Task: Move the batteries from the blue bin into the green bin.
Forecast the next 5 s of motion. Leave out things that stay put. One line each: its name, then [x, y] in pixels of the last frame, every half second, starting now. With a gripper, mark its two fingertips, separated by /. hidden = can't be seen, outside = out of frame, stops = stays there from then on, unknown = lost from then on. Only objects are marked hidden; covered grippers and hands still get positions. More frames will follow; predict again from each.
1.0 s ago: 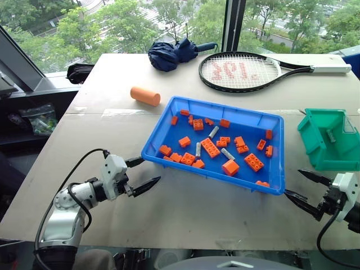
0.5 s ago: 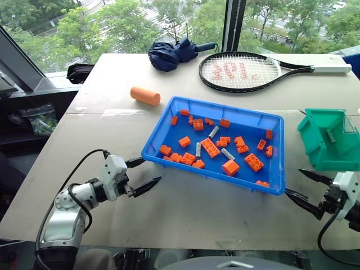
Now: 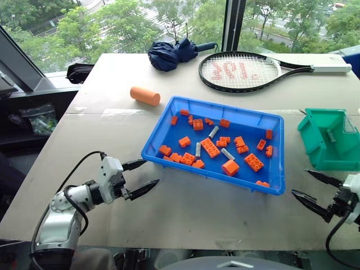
grey battery: [227, 154] [226, 154] [223, 154] [222, 153] [266, 129] [317, 115] [318, 121] [317, 128] [315, 131] [311, 129] [311, 130]
grey battery: [214, 132] [213, 132] [210, 130] [209, 130] [209, 130] [208, 130] [206, 130] [206, 130] [204, 130] [201, 129] [222, 125]
grey battery: [198, 150] [197, 150] [194, 150] [193, 150] [193, 150] [192, 150] [191, 150] [191, 150] [189, 150] stops
left gripper: [148, 160]/[160, 179] [151, 133]/[153, 163] [148, 119]/[145, 153] [146, 119]/[141, 154] [167, 100]/[168, 133] [188, 85]/[195, 115] [183, 93]/[188, 121] [163, 102]/[170, 128] [149, 107]/[158, 132] [150, 106]/[159, 131] [158, 105]/[165, 131]
right gripper: [305, 170]/[291, 191] [281, 134]/[267, 161] [228, 147]/[218, 153] [225, 151]/[217, 158] [267, 126]/[261, 133] [314, 113]/[309, 117] [319, 114]/[311, 118] [246, 121]/[238, 125] [203, 126]/[195, 131] [200, 126]/[192, 132] [221, 121]/[216, 129]

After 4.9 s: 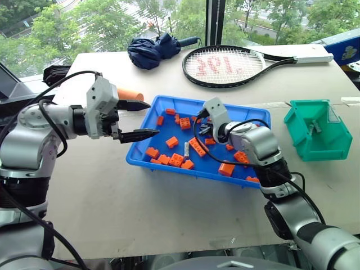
grey battery: [204, 127] [292, 114] [319, 122] [316, 132] [317, 133] [313, 131] [312, 131] [313, 131] [314, 131] stops
grey battery: [187, 150] [188, 149] [187, 149] [187, 149] [185, 149] [182, 149] [184, 147] [191, 139] [222, 122] [273, 129] [312, 130]
left gripper: [151, 106]/[160, 131] [185, 101]/[188, 132] [190, 104]/[191, 135] [161, 115]/[164, 144] [145, 121]/[148, 149] [143, 122]/[147, 151] [145, 121]/[149, 150] [147, 118]/[151, 147] [163, 107]/[166, 137] [182, 93]/[185, 124] [187, 88]/[192, 118]
right gripper: [204, 124]/[199, 133] [290, 110]/[286, 116] [310, 102]/[304, 106] [233, 123]/[225, 126] [185, 146]/[177, 151] [182, 149]/[173, 154] [182, 144]/[174, 149] [189, 135]/[184, 142] [225, 115]/[219, 120] [283, 114]/[275, 117] [327, 112]/[318, 114]

